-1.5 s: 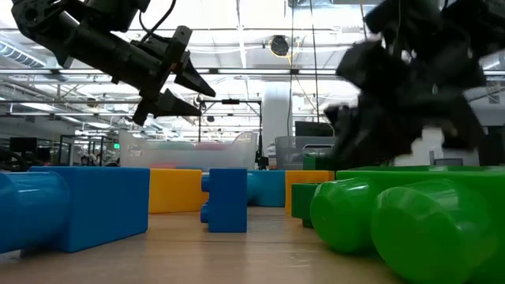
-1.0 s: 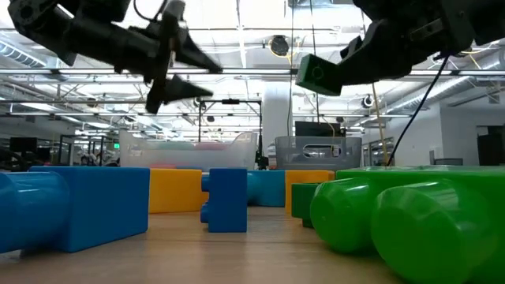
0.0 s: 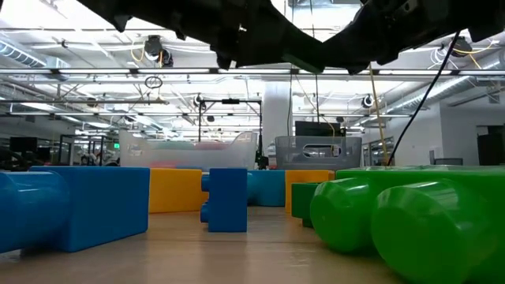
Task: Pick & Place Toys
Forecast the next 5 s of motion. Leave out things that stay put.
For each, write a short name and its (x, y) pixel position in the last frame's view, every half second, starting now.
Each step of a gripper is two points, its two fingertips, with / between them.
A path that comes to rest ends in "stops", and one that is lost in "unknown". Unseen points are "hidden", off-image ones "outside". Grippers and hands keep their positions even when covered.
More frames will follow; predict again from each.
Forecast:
small dark green block: (306, 57) (270, 82) (234, 108) (206, 132) (212, 147) (219, 163) stops
light green block: hidden hidden hidden hidden hidden (410, 183) (396, 176) (388, 123) (372, 39) (335, 11) (327, 12)
dark green eight-stud brick: (325, 204) (325, 204) (325, 204) (325, 204) (325, 204) (325, 204) (306, 202) (299, 200) stops
yellow block: (310, 192) (310, 192) (310, 192) (310, 192) (310, 192) (310, 192) (304, 191) (298, 190) (293, 189) stops
robot's left gripper: (295, 56)/(307, 42) (290, 54)/(295, 48) (219, 109)/(223, 107) (203, 131)/(213, 123) (207, 127)/(225, 108) (216, 115)/(233, 93) (219, 111)/(236, 87) (219, 110)/(237, 86) (227, 99)/(245, 61) (277, 61)/(289, 1) (346, 16)/outside
robot's right gripper: (307, 64)/(306, 66) (311, 68)/(308, 74) (321, 65)/(311, 80) (381, 48)/(339, 76) (470, 186)/(384, 189) (494, 230)/(408, 218) (461, 215)/(410, 209) (425, 162)/(423, 162) (383, 47)/(383, 47) (326, 27)/(326, 27) (330, 27)/(330, 27)

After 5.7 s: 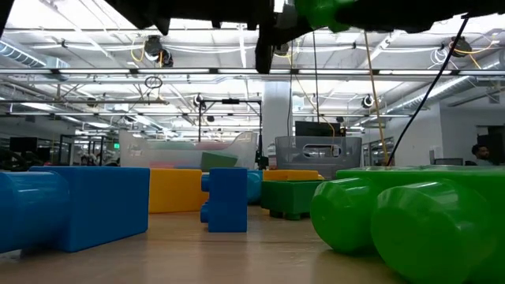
light green block: (325, 9) (247, 74) (198, 120) (188, 150) stops
robot's left gripper: (342, 5)/outside (233, 81)/(240, 68) (211, 117)/(225, 100) (217, 83)/(226, 37) (207, 42)/outside (206, 51)/(209, 4) (205, 55)/(209, 8) stops
robot's right gripper: (330, 35)/(327, 35) outside/(348, 5) (342, 18)/(336, 27) (341, 21)/(335, 32) (282, 100)/(280, 107) (260, 171)/(260, 171) (320, 196)/(319, 196) (368, 128)/(361, 127) (390, 184)/(361, 175) (391, 195)/(370, 190) (377, 186)/(366, 184)

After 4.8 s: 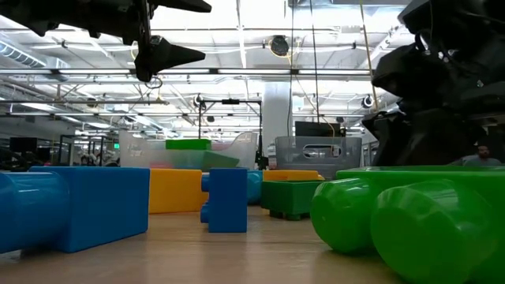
small dark green block: hidden hidden hidden hidden hidden (330, 76) (330, 57) (289, 73) (238, 99) (212, 120) (224, 135)
robot's left gripper: (206, 54)/(211, 8) (210, 79)/(219, 34) (219, 91)/(231, 47) (224, 81)/(233, 36) (224, 82)/(233, 37) (245, 78)/(255, 25) (319, 82)/(343, 29) (339, 75)/(350, 54) (256, 78)/(261, 68) (224, 136)/(236, 122) (234, 106)/(245, 83)
robot's right gripper: (382, 189)/(368, 187) (365, 146)/(360, 146) (365, 166)/(351, 163) (362, 201)/(347, 195) (366, 200)/(358, 199) (320, 118)/(314, 112) (315, 68)/(314, 59) (315, 73)/(314, 63) (327, 66)/(327, 50) (311, 62)/(305, 61) (337, 96)/(311, 107)

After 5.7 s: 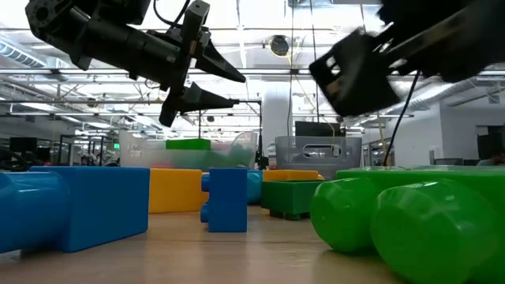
light green two-stud block: (430, 223) (444, 225) (381, 188) (374, 185) (371, 184) (359, 184) (356, 184) (364, 185) (372, 186) (412, 191) (429, 193)
yellow block: (293, 189) (293, 189) (282, 188) stops
robot's right gripper: (429, 87)/(341, 123) (444, 192)/(375, 212) (367, 158)/(354, 154) (376, 155)/(366, 150) (384, 197)/(372, 192) (377, 198)/(371, 194) (372, 193)/(372, 193) (415, 195)/(414, 195) (385, 165)/(375, 162) (412, 174)/(385, 177) (408, 148)/(372, 155)

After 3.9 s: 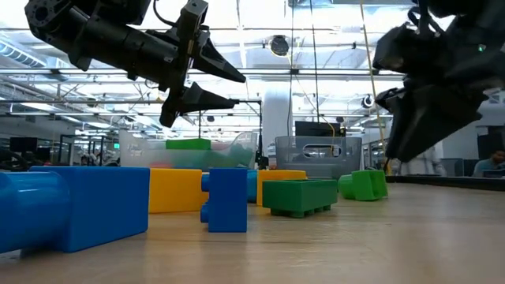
light green two-stud block: (364, 185) (404, 190) (429, 193) (429, 193) (416, 192) (394, 189) (392, 189) (374, 166) (345, 126) (316, 87) (303, 66)
robot's left gripper: (235, 104)/(245, 79) (236, 103)/(246, 78) (236, 102)/(246, 78) (236, 102)/(246, 78) (236, 102)/(246, 78) (235, 104)/(245, 80) (235, 103)/(246, 79) (235, 104)/(245, 80) (236, 100)/(246, 75) (265, 60)/(273, 27) (281, 84)/(298, 42)
robot's right gripper: (395, 166)/(387, 165) (395, 182)/(374, 179) (394, 147)/(366, 153) outside/(448, 142) outside/(448, 207) (416, 154)/(370, 148) (405, 204)/(362, 193) (406, 210)/(375, 205) (347, 146)/(331, 144) (301, 95)/(299, 86) (307, 87)/(304, 76)

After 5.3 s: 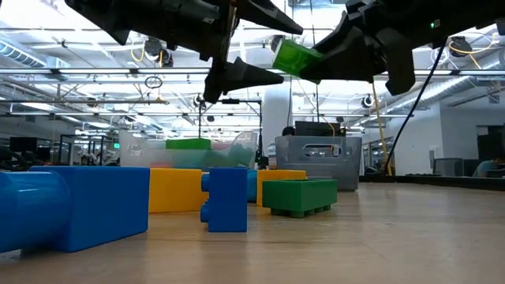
light green two-stud block: (301, 61) (294, 60) (287, 59) (252, 82) (220, 122) (214, 140) (216, 151) stops
dark green eight-stud brick: (300, 197) (300, 197) (300, 197) (300, 197) (300, 197) (300, 197) (300, 197) (326, 198) (333, 198) stops
yellow block: (282, 188) (282, 188) (282, 188) (282, 188) (282, 188) (282, 188) (282, 188) (302, 187) (336, 187) (371, 188) (407, 188)
light blue block: (260, 186) (260, 186) (260, 186) (260, 186) (260, 186) (260, 186) (260, 186) (263, 186) (277, 184) (294, 181) (311, 179)
robot's left gripper: (284, 77)/(300, 29) (285, 81)/(302, 39) (293, 68)/(299, 50) (246, 82)/(255, 72) (215, 121)/(226, 115) (204, 130)/(232, 113) (222, 105)/(241, 88) (221, 104)/(240, 85) stops
robot's right gripper: (300, 78)/(300, 69) (298, 75)/(298, 66) (299, 76)/(298, 67) (327, 38)/(325, 38) (330, 32)/(329, 34) (330, 41)/(324, 47) (281, 113)/(267, 116) (254, 189)/(253, 182) (320, 153)/(305, 149) (306, 184)/(291, 173) (319, 212)/(305, 202)

